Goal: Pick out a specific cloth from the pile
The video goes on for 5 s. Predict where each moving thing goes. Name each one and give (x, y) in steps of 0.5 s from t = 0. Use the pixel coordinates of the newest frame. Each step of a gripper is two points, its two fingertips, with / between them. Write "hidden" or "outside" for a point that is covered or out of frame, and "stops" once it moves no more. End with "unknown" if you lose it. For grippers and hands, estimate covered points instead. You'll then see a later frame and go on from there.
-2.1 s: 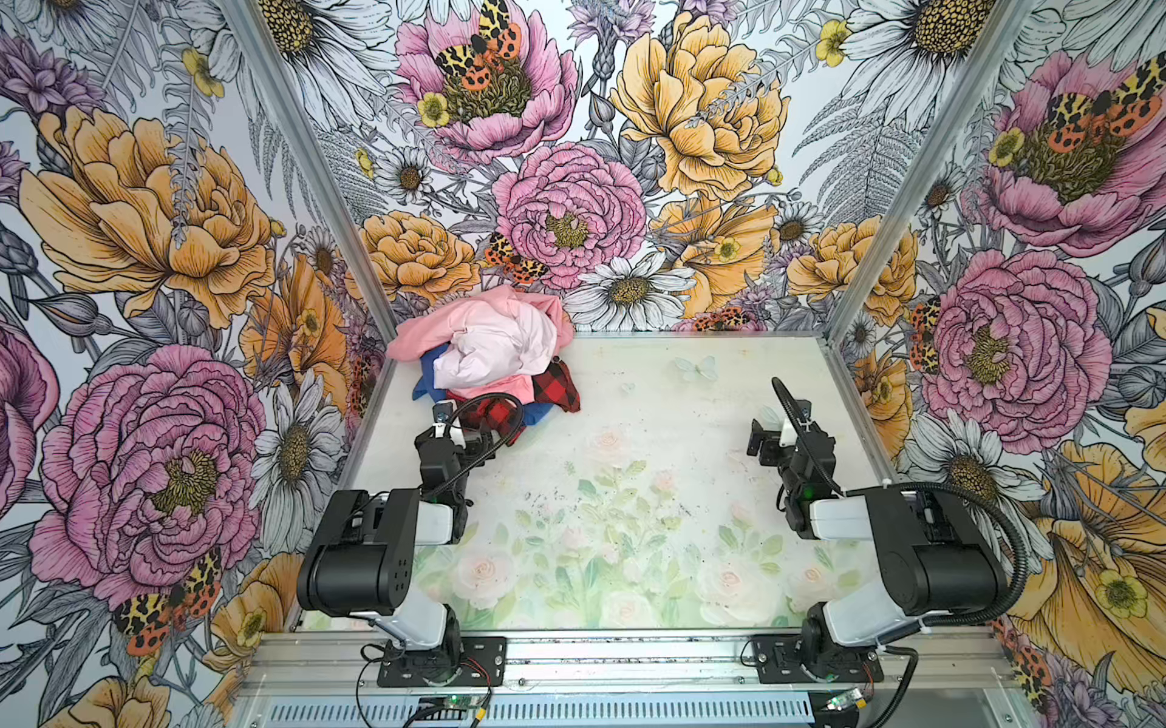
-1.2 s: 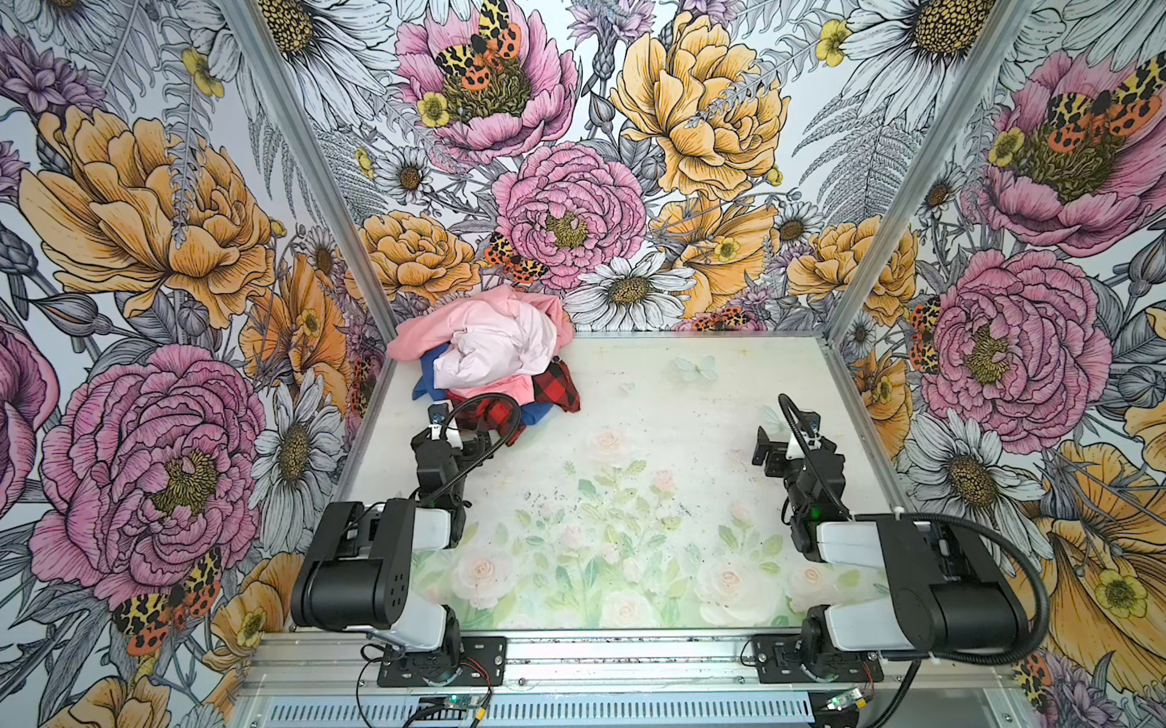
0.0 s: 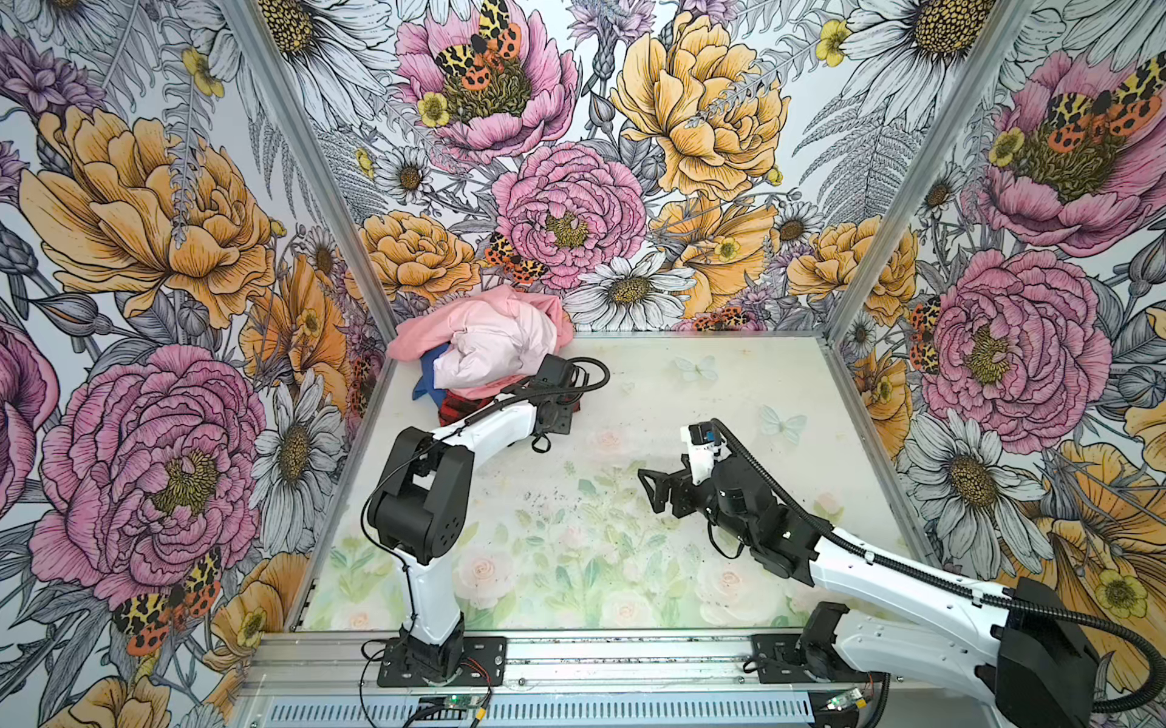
blue cloth: (477, 386) (477, 386) (477, 384) (476, 382) (499, 375) (564, 373) (624, 411) (653, 503) (641, 513) stops
red and black plaid cloth: (514, 397) (514, 397) (514, 397) (511, 396) (478, 351) (487, 361) (508, 384) (519, 388) (536, 389) stops
pale lilac cloth: (497, 346) (497, 346) (497, 346) (495, 343) (465, 298) hidden hidden (496, 328) stops
robot's left gripper: (535, 415)/(561, 418) (526, 413)/(550, 417) (525, 410)/(546, 415) (533, 413)/(536, 413) (508, 357)/(511, 358) (448, 138)/(453, 138) (705, 209)/(709, 211) (653, 405)/(655, 407) (600, 502)/(619, 513) (481, 459)/(533, 454) (448, 465)/(498, 448)
robot's right gripper: (639, 473)/(680, 459) (646, 465)/(688, 453) (648, 465)/(691, 454) (651, 466)/(694, 454) (648, 465)/(690, 454) (636, 471)/(677, 457) (754, 464)/(795, 477) (754, 477)/(804, 489) (725, 451)/(780, 456) (632, 493)/(674, 466) (540, 549)/(566, 500)

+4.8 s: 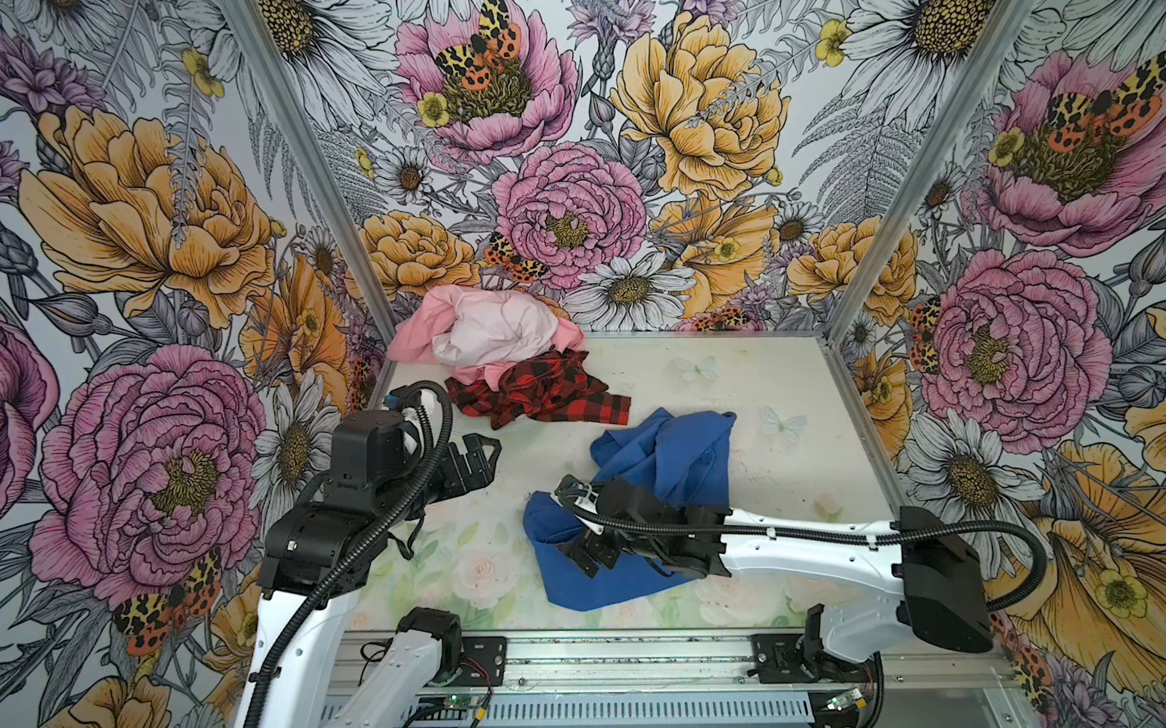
blue cloth: (638, 513) (639, 513) (639, 479) (655, 474) (665, 479) (665, 479) (665, 477) (663, 480) (694, 450) (743, 401) (765, 383)
robot's left gripper: (449, 461)/(500, 446) (459, 467)/(506, 453) (453, 464)/(501, 450) (485, 464)/(528, 456) (528, 462)/(571, 465) (532, 459)/(577, 464) (542, 453)/(585, 460) (535, 450)/(577, 460) (534, 449)/(576, 462) (550, 428)/(593, 442) (555, 421)/(597, 436)
robot's right gripper: (560, 545)/(588, 497) (534, 546)/(547, 519) (565, 486)/(566, 484) (684, 386)/(685, 386) (685, 433)/(717, 428) (663, 460)/(706, 433) (647, 488)/(676, 452) (644, 477)/(657, 463) (695, 428)/(698, 428) (802, 318)/(806, 320) (750, 319)/(754, 320)

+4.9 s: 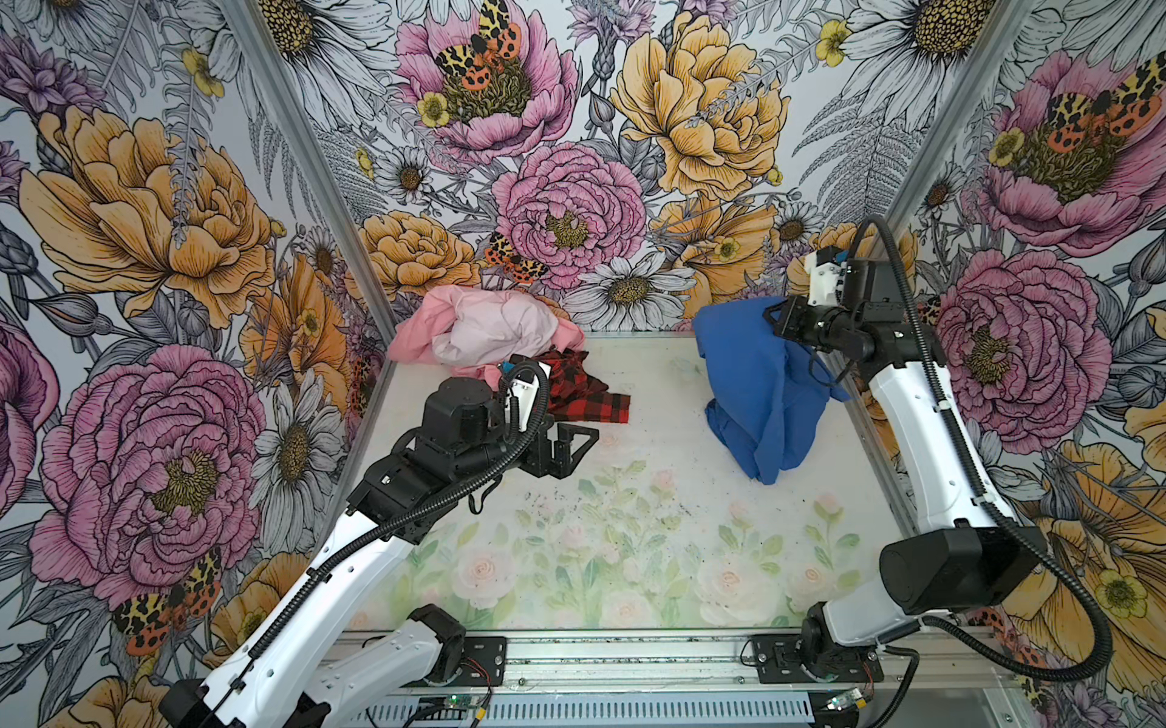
blue cloth: (765, 379) (761, 415) (769, 430) (780, 434) (782, 436) (783, 437) (782, 434) (778, 429) (769, 407) (765, 393) (764, 393)
robot's left gripper: (555, 420)/(597, 435) (556, 423)/(598, 437) (560, 423)/(601, 437) (559, 422)/(600, 436) (568, 424)/(609, 438) (557, 428)/(596, 443) (545, 425)/(584, 437) (538, 426)/(577, 438) (530, 429)/(570, 440) stops
robot's right gripper: (765, 313)/(768, 314) (747, 364)/(748, 366) (806, 423)/(806, 426) (806, 423)/(827, 449) (764, 413)/(816, 422) (719, 446)/(759, 425) (736, 439)/(778, 425) (750, 432)/(752, 432) (730, 369)/(733, 369) (745, 348)/(747, 348) (740, 341)/(754, 340)

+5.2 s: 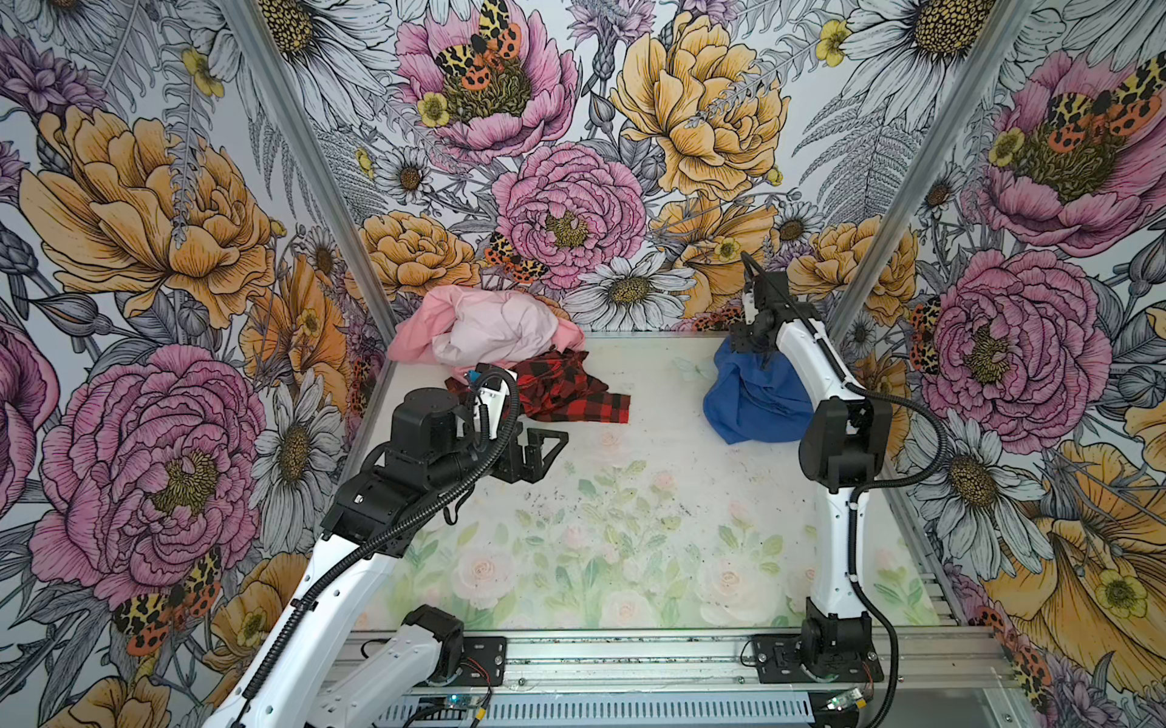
robot's left gripper: (524, 426)/(566, 438) (526, 424)/(568, 436) (523, 430)/(565, 442) (524, 430)/(566, 442) (521, 432)/(563, 445) (523, 433)/(565, 446) (525, 433)/(566, 444) (524, 432)/(566, 444) (496, 421)/(543, 424) (412, 452)/(460, 430) (431, 442)/(478, 433)
robot's right gripper: (734, 343)/(763, 339) (734, 321)/(767, 318) (681, 373)/(708, 364) (701, 363)/(716, 359) (701, 382)/(702, 382) (745, 351)/(746, 351) (840, 411)/(841, 411) (825, 410)/(846, 416) (835, 423)/(887, 445) (791, 459)/(836, 479) (776, 440)/(821, 450)

